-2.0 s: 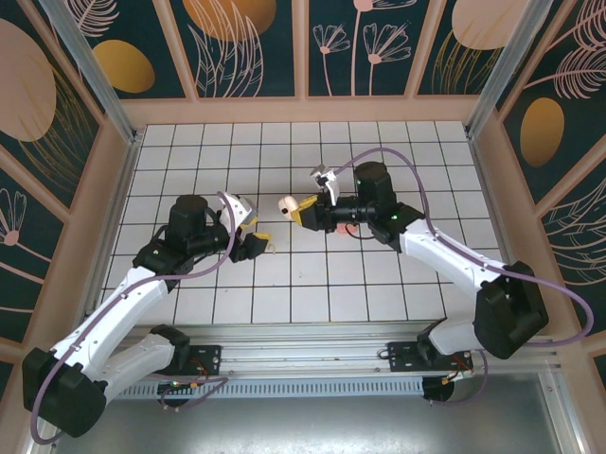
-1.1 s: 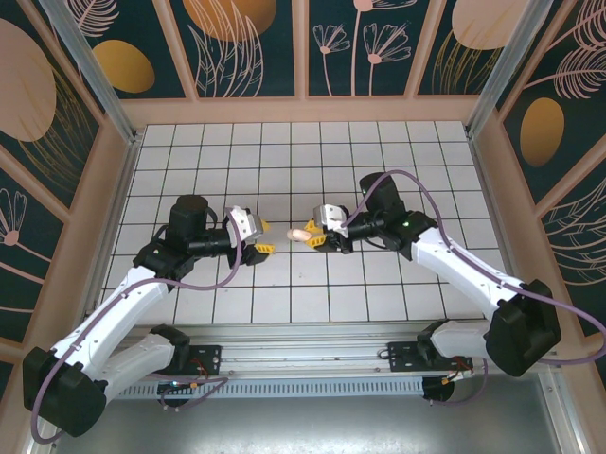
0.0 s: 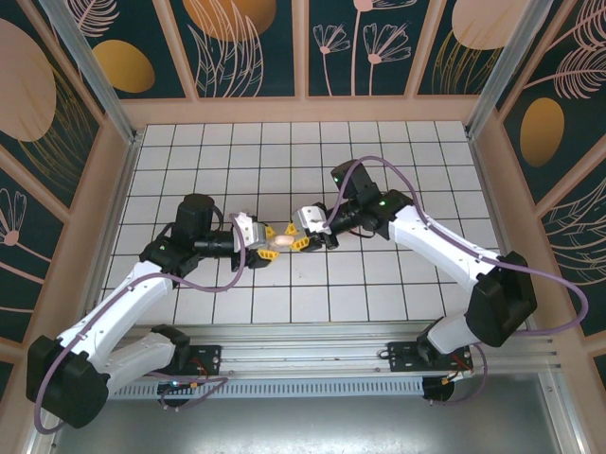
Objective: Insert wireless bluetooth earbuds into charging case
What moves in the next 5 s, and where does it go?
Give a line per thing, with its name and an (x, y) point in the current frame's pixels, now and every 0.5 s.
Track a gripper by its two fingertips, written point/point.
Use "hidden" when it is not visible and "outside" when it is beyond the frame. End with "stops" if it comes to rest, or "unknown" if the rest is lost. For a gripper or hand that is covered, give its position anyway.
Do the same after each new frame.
robot's right gripper: (289, 245)/(286, 237) (289, 249)/(284, 238) (301, 252)/(296, 233) (294, 251)/(289, 231) (290, 243)/(288, 236) (289, 243)/(287, 237) (289, 243)/(287, 237) (289, 243)/(287, 237) (288, 243)/(285, 228) (289, 229)/(288, 214) (298, 225)/(299, 207)

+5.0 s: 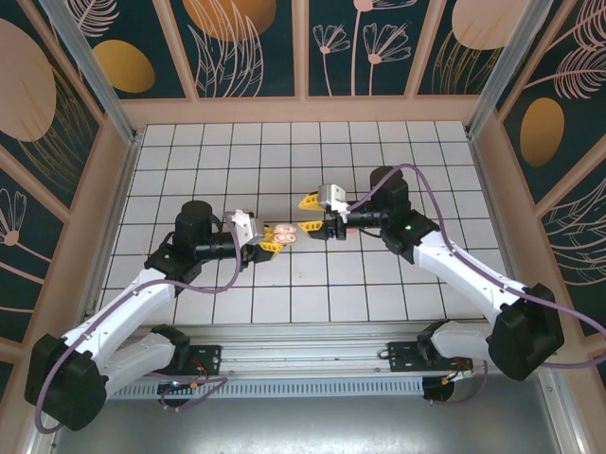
light pink charging case: (284, 234) (272, 216) (246, 201) (222, 195) (213, 192) (211, 194) (213, 194) (213, 194) (215, 192) (221, 184) (228, 183)
robot's left gripper: (281, 237)/(282, 244) (273, 223)/(276, 228) (247, 204)/(250, 207) (217, 198)/(221, 199) (213, 198)/(216, 199) (214, 200)/(217, 200) (215, 200)/(218, 201) (215, 200)/(218, 201) (216, 200)/(220, 201) (225, 187)/(228, 190) (236, 189)/(239, 193)
robot's right gripper: (298, 224)/(299, 207) (300, 213)/(304, 198) (285, 212)/(295, 206) (269, 236)/(279, 232) (265, 247)/(274, 243) (262, 247)/(272, 242) (264, 248)/(272, 243) (267, 248)/(272, 244) (271, 232)/(276, 230) (271, 180)/(277, 178) (255, 165)/(259, 162)

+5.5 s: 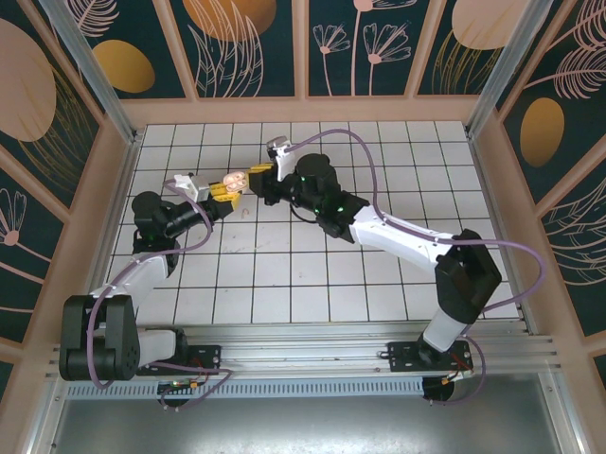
light pink earbud: (247, 173) (241, 171) (239, 173) (238, 174) (238, 175) (237, 177) (235, 178) (239, 185) (263, 212) (287, 239) (302, 255)
robot's right gripper: (247, 173)/(251, 169) (242, 170)/(246, 167) (239, 173)/(243, 170) (240, 173)/(243, 170) (240, 175)/(243, 172) (240, 178)/(244, 175) (237, 182)/(240, 178) (237, 183)/(242, 178) (236, 186)/(243, 178) (238, 185)/(246, 178) (281, 193)/(291, 192)

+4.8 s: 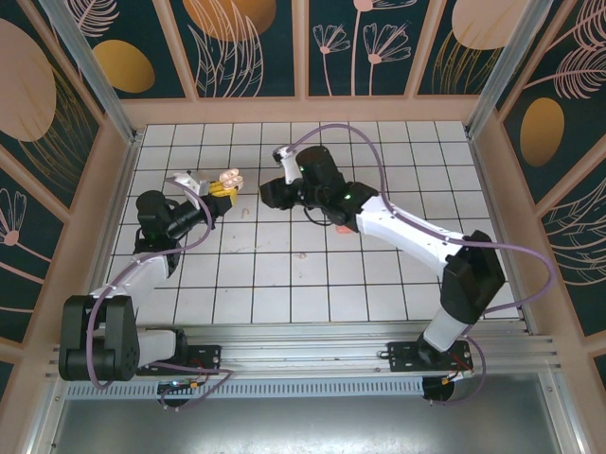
robot's right gripper: (259, 189)/(268, 184) (291, 229)/(302, 232) (304, 248)/(315, 252) (299, 250)/(310, 253) (297, 252)/(307, 254) (296, 255)/(304, 256) (297, 255)/(304, 256) (303, 258)/(308, 257) (324, 267)/(328, 264) (318, 272)/(321, 268) (311, 272)/(317, 263)

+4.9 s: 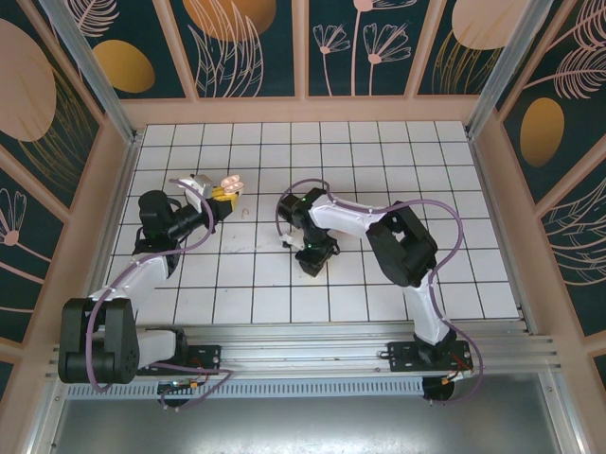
light pink earbud: hidden hidden (313, 271) (313, 271) (311, 267) (310, 265) (307, 259) (303, 250) (299, 241) stops
robot's right gripper: (313, 273)/(318, 266) (309, 252)/(321, 248) (312, 269)/(324, 273) (307, 273)/(318, 276) (300, 258)/(310, 260) (305, 252)/(319, 252) (296, 254)/(308, 254) (303, 265)/(314, 265) (296, 234)/(308, 235) (295, 237)/(305, 238) (296, 238)/(303, 238)

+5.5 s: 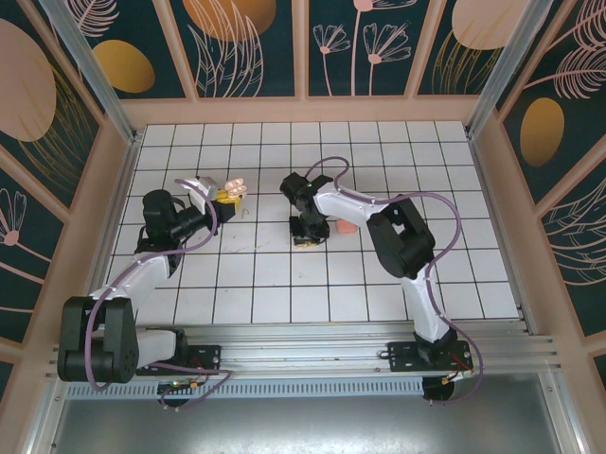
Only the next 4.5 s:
light pink earbud: (303, 242) hidden hidden hidden (315, 274) (315, 274) (315, 274) (316, 272) (316, 270) hidden
robot's left gripper: (235, 194)/(238, 197) (235, 193)/(238, 196) (235, 193)/(238, 196) (235, 193)/(238, 196) (235, 193)/(238, 197) (235, 193)/(238, 197) (235, 193)/(238, 197) (235, 193)/(238, 197) (235, 193)/(238, 197) (246, 201)/(249, 204)
robot's right gripper: (300, 244)/(305, 243) (308, 248)/(312, 246) (310, 270)/(312, 266) (310, 276)/(315, 267) (312, 247)/(322, 245) (311, 264)/(321, 267) (309, 272)/(319, 274) (307, 271)/(316, 273) (311, 268)/(316, 269) (304, 231)/(309, 231)

